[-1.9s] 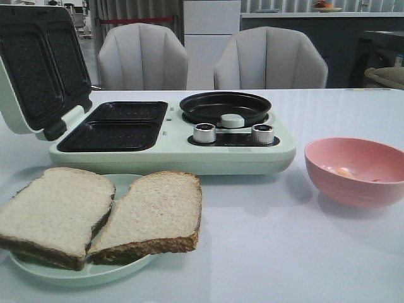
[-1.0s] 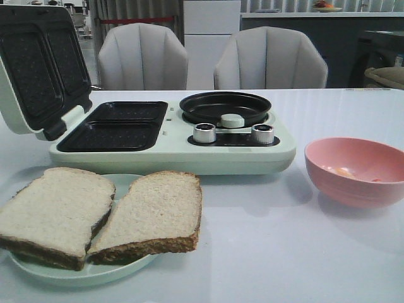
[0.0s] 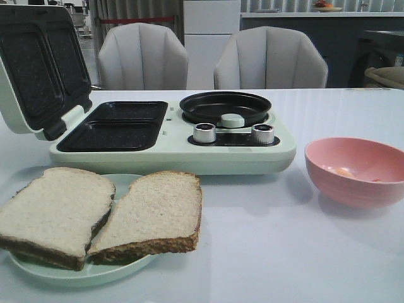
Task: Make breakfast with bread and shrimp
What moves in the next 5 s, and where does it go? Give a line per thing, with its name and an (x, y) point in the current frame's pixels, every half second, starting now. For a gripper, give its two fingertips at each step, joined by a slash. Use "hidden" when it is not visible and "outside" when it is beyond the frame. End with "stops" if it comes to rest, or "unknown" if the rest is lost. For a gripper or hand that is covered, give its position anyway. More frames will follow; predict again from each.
bread slice: (56, 216) (56, 216) (56, 216) (56, 216) (56, 216) (56, 216) (56, 216) (56, 216) (64, 205) (70, 121) (94, 46)
robot's left gripper: outside outside outside outside outside outside (17, 198)/outside (21, 208)/outside (6, 213)/outside (20, 111)/(15, 127) (58, 11)/(58, 25)

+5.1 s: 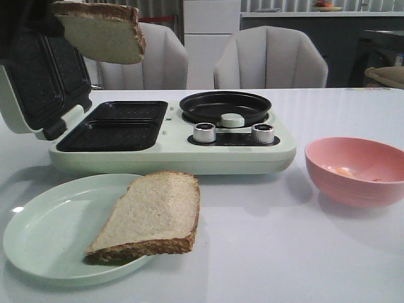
bread slice: (98, 32) (122, 39) (137, 85) (132, 94) (128, 103) (129, 107) stops
robot's left gripper: (63, 15)/(63, 28) (95, 27)/(96, 37) (115, 79)/(114, 87) (108, 98)/(108, 106) (111, 96)/(110, 126) (102, 66)/(112, 101) (81, 14)/(108, 44) outside outside outside outside

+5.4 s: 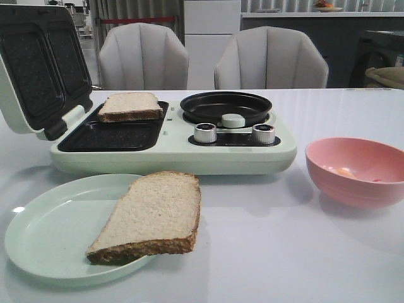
bread slice: (150, 217) (150, 217) (150, 217) (150, 217) (150, 217) (150, 217) (150, 215) (148, 193) (141, 172) (131, 152) (121, 131)
robot's right gripper: outside outside outside (330, 70)/(384, 102) (242, 146)/(286, 168) (183, 173)/(219, 197) (174, 197)/(203, 219) (176, 185)/(190, 196) (134, 73)/(147, 86) (125, 71)/(136, 81) (111, 80)/(140, 102)

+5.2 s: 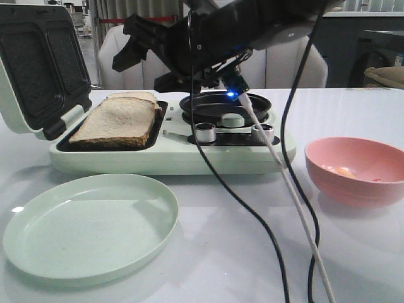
robot's right gripper: (119, 66)/(151, 85) (136, 5)/(174, 19) outside outside outside outside outside stops

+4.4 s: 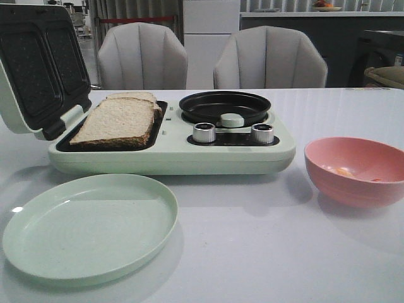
mint green sandwich maker lid: (40, 71) (42, 70) (64, 76) (103, 95) (114, 111) (112, 107) stops
robot's left gripper: outside outside (22, 34)/(31, 24) (123, 79)/(130, 76) (141, 112)/(147, 110) (86, 52)/(93, 53) outside outside outside stops

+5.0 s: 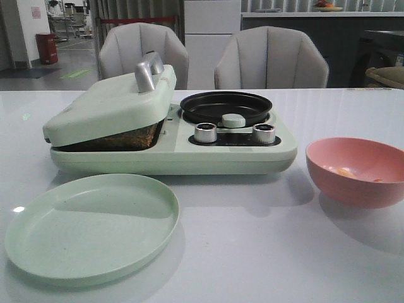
pink bowl: (358, 172) (358, 172) (358, 172) (354, 165) (344, 122) (294, 52) (256, 23) (233, 52) (223, 71) (229, 69) (260, 47)
shrimp: (351, 176) (351, 176) (351, 176) (344, 171) (331, 128) (283, 61) (253, 44) (237, 82) (229, 102) (229, 106) (233, 109)
robot's right gripper: outside outside (384, 134)/outside (376, 174)/(396, 178) (372, 140)/(385, 143) (321, 44)/(332, 47) (282, 9)/(293, 9) (246, 33)/(256, 27) (240, 41)/(247, 31) (219, 37)/(223, 25) (254, 20)/(263, 14)

